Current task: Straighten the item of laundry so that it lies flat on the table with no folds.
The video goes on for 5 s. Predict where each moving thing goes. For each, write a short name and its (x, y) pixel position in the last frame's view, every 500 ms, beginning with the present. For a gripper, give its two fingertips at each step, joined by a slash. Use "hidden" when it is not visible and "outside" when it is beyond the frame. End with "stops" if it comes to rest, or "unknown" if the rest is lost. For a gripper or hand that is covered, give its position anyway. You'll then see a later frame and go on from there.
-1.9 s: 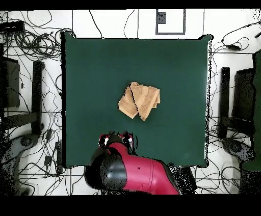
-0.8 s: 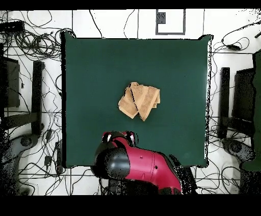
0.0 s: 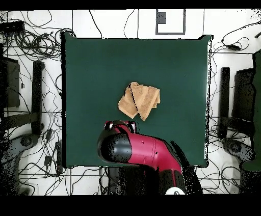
gripper: (120, 121)/(129, 121) (119, 116)/(128, 116) (120, 109)/(129, 109) (125, 110)/(134, 111) (127, 112)/(136, 112) (132, 111)/(141, 112) (137, 109)/(146, 110) (143, 106)/(151, 108) (148, 108)/(157, 110) (150, 110)/(158, 112) (146, 110)/(154, 112)

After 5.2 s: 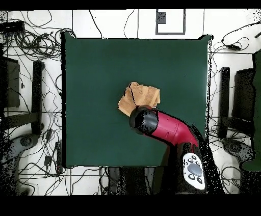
gripper: (145, 109)/(153, 111) (145, 106)/(153, 110) (148, 107)/(154, 113) (148, 109)/(154, 114) (149, 109)/(155, 114) (149, 109)/(155, 114) (148, 109)/(154, 114) (147, 106)/(153, 111) (147, 103)/(153, 108) (148, 104)/(154, 109) (147, 106)/(153, 111)

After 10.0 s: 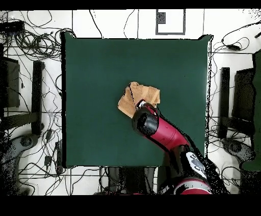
gripper: (146, 101)/(152, 106) (141, 98)/(147, 103) (139, 98)/(145, 102) (138, 98)/(144, 103) (135, 100)/(141, 105) (133, 103)/(139, 107) (131, 103)/(137, 107) (125, 106)/(132, 111) (123, 111)/(130, 115) (126, 111)/(132, 115) (129, 108)/(136, 113)

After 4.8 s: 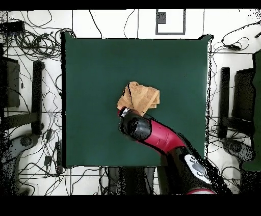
gripper: (127, 110)/(133, 114) (131, 108)/(137, 112) (139, 107)/(145, 112) (143, 107)/(149, 112) (143, 108)/(149, 113) (144, 108)/(150, 113) (145, 106)/(151, 111) (144, 106)/(150, 110) (140, 108)/(146, 111) (140, 109)/(146, 112) (142, 111)/(147, 114)

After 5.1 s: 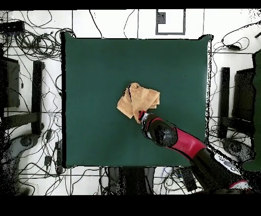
gripper: (141, 111)/(147, 115) (140, 111)/(146, 115) (140, 111)/(146, 115) (140, 111)/(146, 115) (139, 111)/(145, 114) (139, 110)/(145, 114) (139, 111)/(144, 113) (141, 112)/(141, 112) stops

